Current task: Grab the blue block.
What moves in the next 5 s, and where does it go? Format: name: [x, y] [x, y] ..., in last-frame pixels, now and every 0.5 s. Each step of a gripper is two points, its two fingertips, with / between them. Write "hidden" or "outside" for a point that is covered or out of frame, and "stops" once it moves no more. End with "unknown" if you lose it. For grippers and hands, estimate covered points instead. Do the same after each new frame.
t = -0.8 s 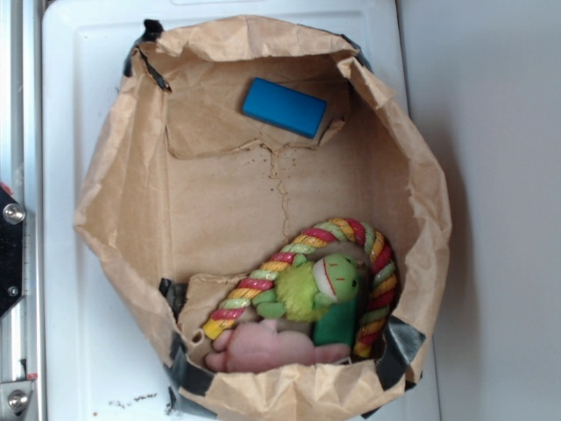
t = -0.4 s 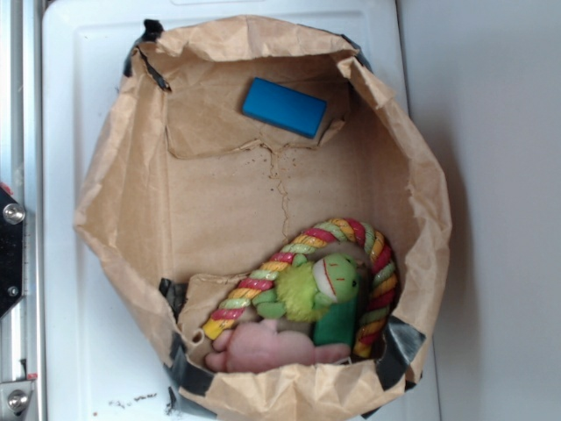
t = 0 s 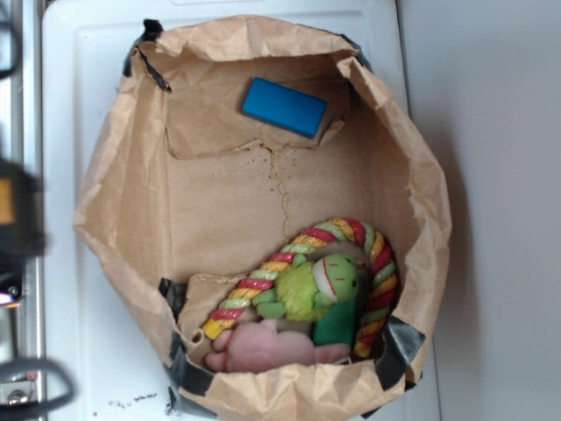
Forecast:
black robot gripper: outside [145, 294]/[167, 180] [241, 246]/[285, 136] [214, 248]/[261, 139] [195, 250]/[245, 140] [193, 250]/[244, 140] [208, 248]/[259, 139] [257, 226]/[304, 117] [265, 218]/[312, 112] [271, 212]/[318, 108] [276, 207]/[323, 103]

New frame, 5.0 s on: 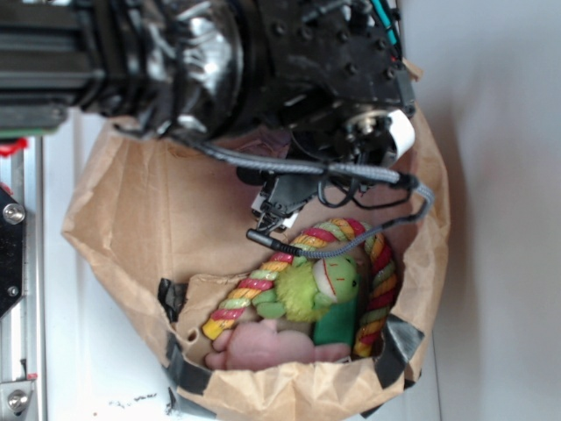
black robot gripper: [276, 207]/[323, 103] [277, 198]/[320, 94] [281, 189]/[318, 85] [270, 181]/[302, 76] [273, 172]/[299, 70] [279, 168]/[301, 69] [283, 166]/[304, 70] [287, 165]/[306, 72] [283, 165]/[304, 74] [280, 151]/[298, 82] [278, 137]/[291, 91]

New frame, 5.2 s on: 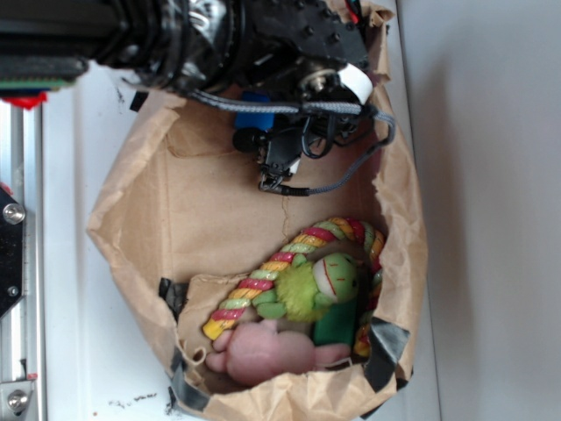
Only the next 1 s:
blue rectangular block: [274, 114] [252, 134] [230, 153]
black robot gripper: [277, 138]/[288, 93] [252, 160]/[265, 111] [228, 182]/[242, 128]

